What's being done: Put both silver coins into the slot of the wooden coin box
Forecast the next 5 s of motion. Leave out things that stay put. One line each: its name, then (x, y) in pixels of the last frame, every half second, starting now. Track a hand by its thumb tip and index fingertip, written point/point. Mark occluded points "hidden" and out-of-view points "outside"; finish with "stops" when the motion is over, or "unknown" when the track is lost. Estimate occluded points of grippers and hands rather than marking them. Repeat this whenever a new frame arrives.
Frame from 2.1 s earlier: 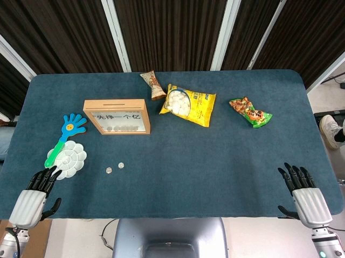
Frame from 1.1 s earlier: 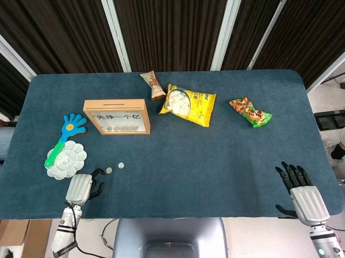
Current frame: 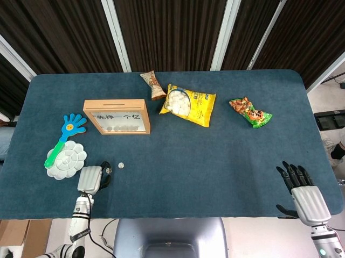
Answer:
silver coin: (109, 170) (109, 170) (108, 170) (108, 170) (107, 170) (108, 169) (107, 169) (105, 164) (90, 130) (103, 103) (114, 102)
left robot hand: (110, 176)/(111, 170) (109, 175)/(111, 170) (108, 174)/(110, 169) (108, 172)/(109, 168) (107, 172)/(107, 166) (107, 171)/(107, 166) (107, 171)/(107, 167) (104, 166)/(104, 162) (89, 131)/(88, 128) (102, 105)/(102, 102) (113, 103)/(113, 100)
right robot hand: (277, 205)/(277, 167) (277, 205)/(277, 167) (277, 205)/(277, 167) (277, 205)/(278, 167) (277, 205)/(277, 167) (277, 205)/(277, 167) (277, 206)/(277, 168) (277, 206)/(277, 168) (278, 202)/(281, 163) (279, 197)/(282, 158) (281, 196)/(284, 157)

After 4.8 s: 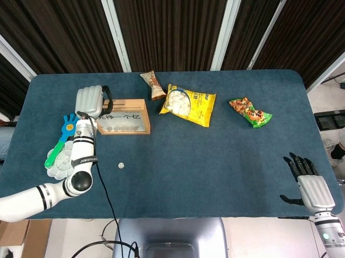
silver coin: (113, 101) (115, 103) (115, 105) (127, 123) (129, 128) stops
left robot hand: (112, 102)/(112, 99) (114, 104)/(114, 102) (115, 106)/(115, 102) (116, 105)/(117, 96) (115, 148)/(117, 138) (109, 172)/(111, 161) (116, 173)/(118, 164) (122, 171)/(123, 163) (123, 171)/(124, 163) (120, 169)/(122, 163) (120, 169)/(122, 163)
right robot hand: (280, 196)/(284, 157) (281, 196)/(285, 157) (282, 196)/(286, 157) (282, 196)/(287, 157) (279, 199)/(282, 160) (275, 202)/(276, 164) (275, 203)/(276, 164) (277, 202)/(279, 163) stops

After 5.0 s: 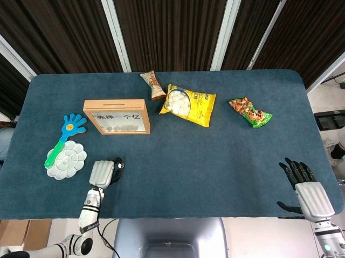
silver coin: (121, 166) (121, 165) (121, 164) (121, 164) (121, 164) (121, 163) (120, 162) (114, 154) (102, 111) (104, 98) (108, 100)
left robot hand: (120, 169)/(122, 163) (120, 168)/(121, 162) (120, 167)/(121, 162) (119, 166)/(120, 161) (120, 166)/(121, 161) (120, 165)/(120, 161) (119, 163)/(119, 160) (113, 155)/(113, 152) (101, 113)/(100, 110) (103, 100)/(102, 97) (107, 102)/(106, 99)

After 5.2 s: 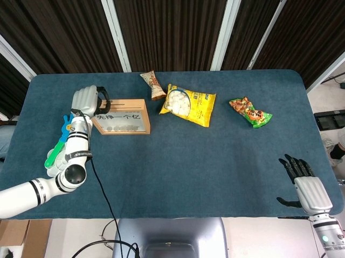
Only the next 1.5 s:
silver coin: (109, 101) (112, 103) (118, 117) (122, 128)
left robot hand: (108, 103)/(108, 99) (111, 105)/(110, 101) (111, 104)/(111, 99) (97, 121)/(97, 102)

